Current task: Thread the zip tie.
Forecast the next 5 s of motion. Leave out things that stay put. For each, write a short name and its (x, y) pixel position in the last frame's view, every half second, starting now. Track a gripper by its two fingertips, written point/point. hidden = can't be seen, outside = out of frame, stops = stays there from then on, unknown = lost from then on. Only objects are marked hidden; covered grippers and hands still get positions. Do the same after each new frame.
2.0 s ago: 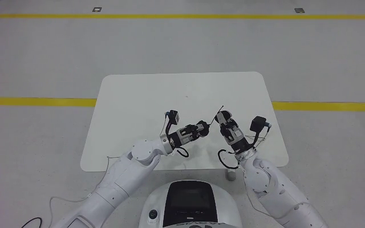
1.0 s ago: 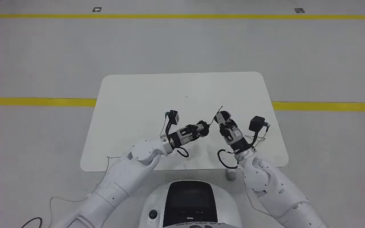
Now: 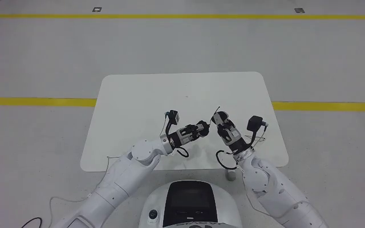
robot's left gripper: (208, 125)/(208, 125) (208, 125)/(208, 125) (208, 125)/(208, 125) (208, 125)/(208, 125) (209, 126)/(209, 125) (208, 125)/(208, 125) (208, 126)/(208, 125) (208, 125)/(208, 125) (205, 122)/(205, 122) (204, 120)/(204, 120) (202, 121)/(202, 120)
robot's right gripper: (213, 113)/(214, 113) (214, 114)/(214, 114) (214, 115)/(215, 115) (213, 116)/(213, 116) (214, 116)/(214, 115) (212, 117)/(212, 117) (214, 116)/(214, 116) (214, 116)/(215, 115) (214, 121)/(227, 115) (218, 115)/(225, 116) (244, 106)/(226, 121)

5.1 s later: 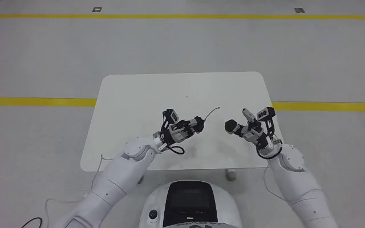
black zip tie: (208, 115) (213, 116) (220, 118) stops
black zip tie: (202, 121) (207, 123) (214, 124) (215, 124) (216, 122) stops
robot's left gripper: (203, 121)/(203, 120) (206, 122)/(206, 121) (215, 124)/(214, 124) (216, 124)/(216, 124) (216, 121)/(216, 121) stops
robot's right gripper: (245, 109)/(225, 124) (245, 110)/(222, 128) (243, 114)/(215, 134) (243, 113)/(213, 134) (244, 113)/(212, 134) (232, 115)/(215, 127) (227, 116)/(213, 126) (224, 117)/(214, 123) (220, 119)/(217, 121) (220, 120)/(220, 120) (223, 119)/(223, 119)

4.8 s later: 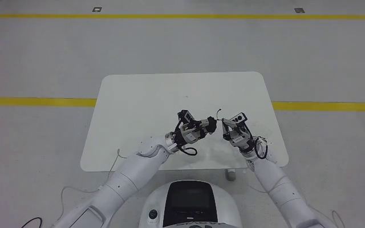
black zip tie: (218, 116) (219, 117) (219, 118) (220, 119) (222, 119) (223, 119) (224, 118) (225, 118) (226, 118) stops
robot's right gripper: (222, 119)/(222, 120) (224, 118)/(224, 118) (227, 118)/(226, 118) (229, 118)/(229, 118) (230, 117)/(230, 117) (232, 117)/(231, 117) (233, 116)/(233, 116) (235, 116)/(235, 116) (236, 115)/(236, 115) (238, 115)/(237, 115) (239, 115)/(239, 115)

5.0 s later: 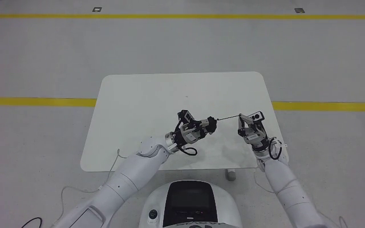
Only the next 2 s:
black zip tie: (229, 117) (230, 117) (229, 122) (229, 122) (222, 116)
black zip tie: (216, 121) (216, 121) (216, 121) (216, 120) (208, 115)
robot's left gripper: (216, 121)/(216, 121) (216, 121)/(216, 121) (216, 121)/(216, 121) (216, 121)/(216, 121) (207, 115)/(207, 114)
robot's right gripper: (239, 115)/(239, 115) (242, 114)/(242, 115) (260, 114)/(259, 114) (276, 112)/(248, 119) (286, 110)/(257, 117)

